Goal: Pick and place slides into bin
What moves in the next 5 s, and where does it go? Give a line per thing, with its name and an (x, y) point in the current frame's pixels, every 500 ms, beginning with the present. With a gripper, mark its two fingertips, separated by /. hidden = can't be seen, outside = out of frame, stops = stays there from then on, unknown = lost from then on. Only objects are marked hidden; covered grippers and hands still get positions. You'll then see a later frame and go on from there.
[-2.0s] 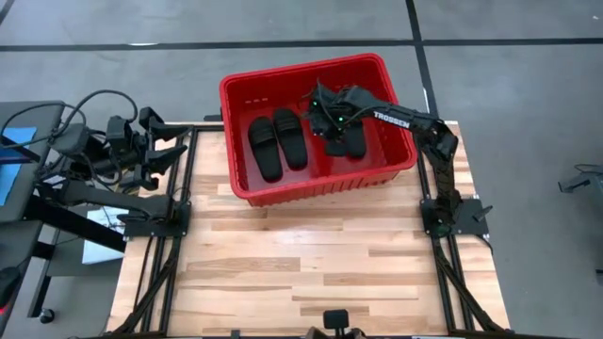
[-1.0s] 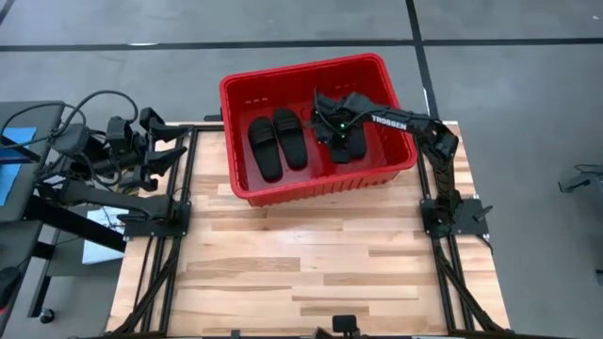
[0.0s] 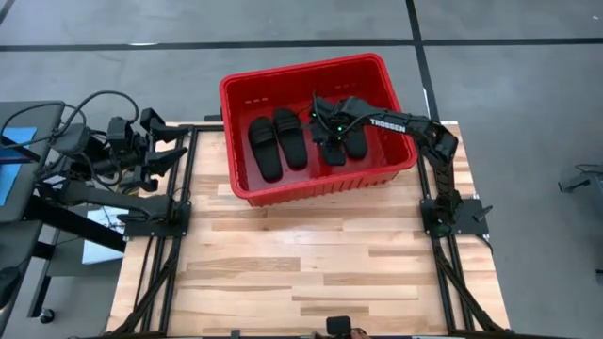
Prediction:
robot's left gripper: (191, 131)/(190, 149) (191, 131)/(190, 149) (187, 125)/(186, 144) (198, 99)/(211, 113) (235, 96)/(247, 110) (268, 108)/(275, 121) (269, 105)/(277, 117) (258, 84)/(269, 95) (241, 83)/(253, 96) (242, 133)/(252, 148) (257, 190)/(260, 209)
robot's right gripper: (328, 152)/(328, 143) (328, 137)/(327, 128) (335, 104)/(336, 94) (353, 106)/(356, 97) (347, 114)/(349, 106) (343, 120)/(345, 113) (346, 125)/(348, 118) (348, 114)/(349, 108) (358, 108)/(358, 101) (362, 144)/(362, 138) (359, 187)/(359, 180)

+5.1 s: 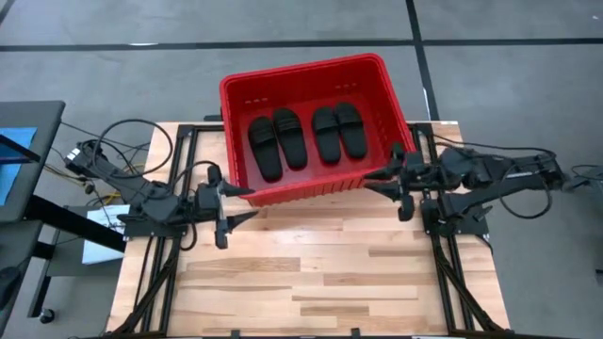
robot's left gripper: (256, 192)/(259, 211) (245, 189)/(246, 208) (234, 190)/(234, 207) (235, 201)/(233, 218) (235, 202)/(233, 220) (237, 211)/(233, 227) (237, 204)/(236, 221) (223, 188)/(224, 203) (229, 208)/(226, 223) stops
robot's right gripper: (362, 184)/(362, 177) (371, 194)/(371, 187) (362, 211)/(362, 205) (368, 215)/(367, 209) (384, 208)/(382, 202) (377, 215)/(376, 209) (376, 215)/(375, 210) (376, 215)/(375, 210) (374, 213)/(373, 207) stops

